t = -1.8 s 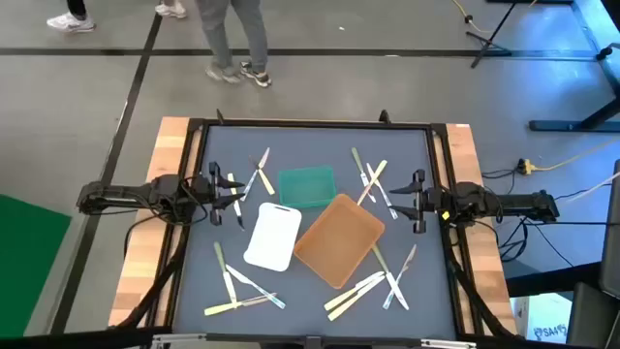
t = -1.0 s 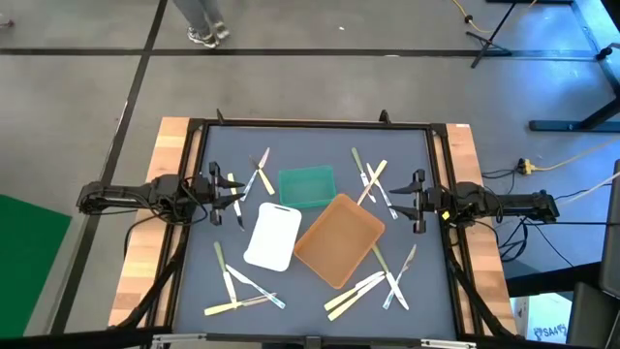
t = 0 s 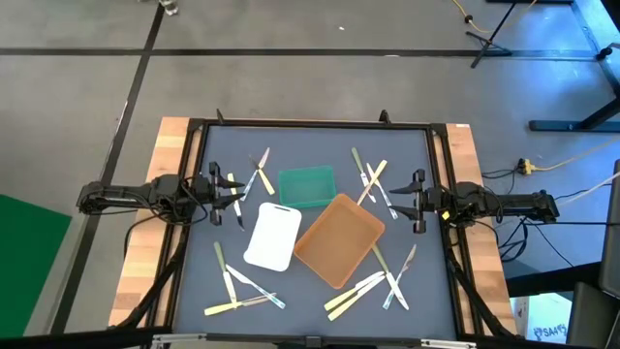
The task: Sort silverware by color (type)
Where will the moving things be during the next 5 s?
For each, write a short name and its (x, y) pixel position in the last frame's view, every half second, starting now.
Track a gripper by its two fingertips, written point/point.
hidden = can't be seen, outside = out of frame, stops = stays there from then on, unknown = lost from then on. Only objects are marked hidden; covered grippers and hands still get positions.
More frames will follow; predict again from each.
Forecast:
robot's right gripper: (389, 206)/(389, 193) (389, 206)/(389, 193) (393, 191)/(394, 180) (400, 181)/(402, 170) (404, 171)/(407, 160) (400, 164)/(406, 152) (402, 156)/(410, 144) (388, 151)/(395, 139) (379, 149)/(383, 139) (375, 153)/(376, 143) (381, 166)/(379, 156)

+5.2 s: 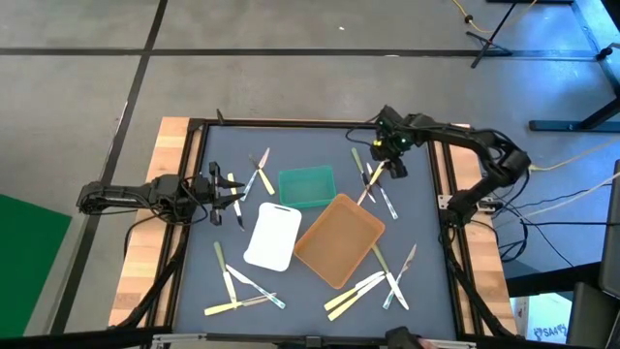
yellow-handled knife: (372, 182) (372, 182) (372, 182) (370, 182) (369, 181) (369, 181) (370, 180) (372, 174) (374, 166) (372, 154) (351, 142)
robot's right gripper: (381, 168)/(378, 159) (381, 175)/(376, 166) (382, 178)/(377, 170) (382, 178)/(377, 170) (381, 176)/(378, 173) (381, 176)/(379, 173) (384, 175)/(382, 172) (390, 167)/(388, 163) (393, 158)/(391, 154) (392, 148)/(391, 144) (373, 137)/(371, 132)

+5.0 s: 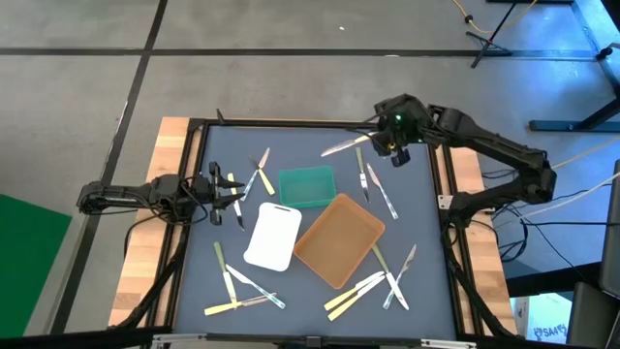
yellow-handled knife: (351, 142) (327, 158) (318, 172) (312, 180) stops
robot's left gripper: (245, 186)/(246, 194) (245, 186)/(246, 194) (245, 186)/(246, 194) (245, 186)/(246, 194) (245, 186)/(246, 194) (245, 186)/(246, 194) (245, 186)/(246, 194) (245, 186)/(246, 194) (241, 176)/(243, 184) (237, 167)/(239, 175) (256, 154)/(259, 161)
robot's right gripper: (373, 137)/(371, 132) (350, 149)/(348, 145) (335, 164)/(333, 160) (328, 171)/(326, 168) (324, 176)/(321, 173) (323, 179)/(320, 175) (323, 178)/(320, 175) (323, 179)/(318, 172) (324, 179)/(318, 170) (332, 178)/(326, 169) (350, 173)/(346, 161)

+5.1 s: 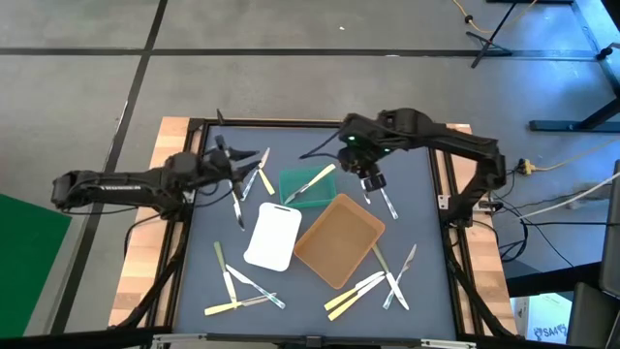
yellow-handled knife: (262, 175) (262, 175) (262, 175) (262, 175) (262, 175) (262, 176) (262, 176) (262, 176) (260, 176) (252, 171) (244, 161)
knife with blue patterned handle: (256, 174) (256, 174) (256, 174) (256, 174) (256, 174) (255, 175) (253, 176) (253, 176) (249, 180) (244, 184) (244, 184)
robot's left gripper: (260, 153)/(263, 160) (277, 154)/(278, 161) (267, 166)/(267, 172) (264, 172)/(261, 178) (267, 174)/(264, 179) (267, 177)/(263, 182) (266, 179)/(263, 182) (263, 180)/(262, 182) (260, 180)/(258, 183) (257, 175)/(256, 177) (251, 161)/(250, 164)
robot's right gripper: (353, 172)/(349, 161) (364, 180)/(362, 168) (361, 186)/(360, 174) stops

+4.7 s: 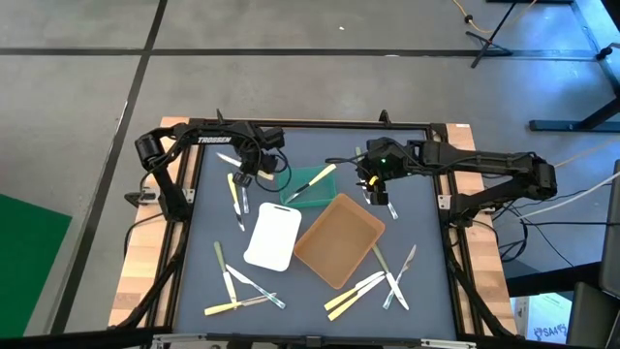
yellow-handled knife: (245, 166) (243, 156) (272, 132) (298, 149) (323, 167) (318, 180) (311, 185) stops
robot's left gripper: (254, 168)/(253, 171) (255, 157)/(254, 159) (283, 130)/(283, 133) (321, 146)/(321, 149) (334, 163)/(335, 166) (326, 177)/(327, 180) (317, 181)/(318, 184) (316, 181)/(318, 185) (316, 180)/(319, 186) (316, 180)/(319, 186) (321, 176)/(324, 183)
robot's right gripper: (357, 184)/(356, 172) (357, 184)/(356, 172) (357, 184)/(356, 172) (366, 187)/(365, 176) (379, 185)/(378, 174) stops

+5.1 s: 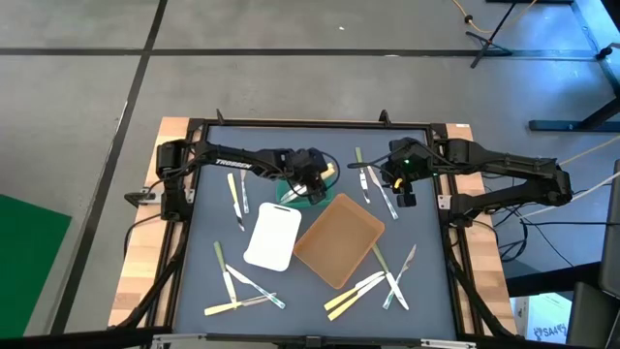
robot's left gripper: (321, 176)/(324, 183) (326, 175)/(329, 182) (318, 173)/(320, 180) (294, 148)/(297, 156) (243, 147)/(249, 154) (238, 176)/(245, 180) (241, 193)/(248, 195) (243, 196)/(250, 198) stops

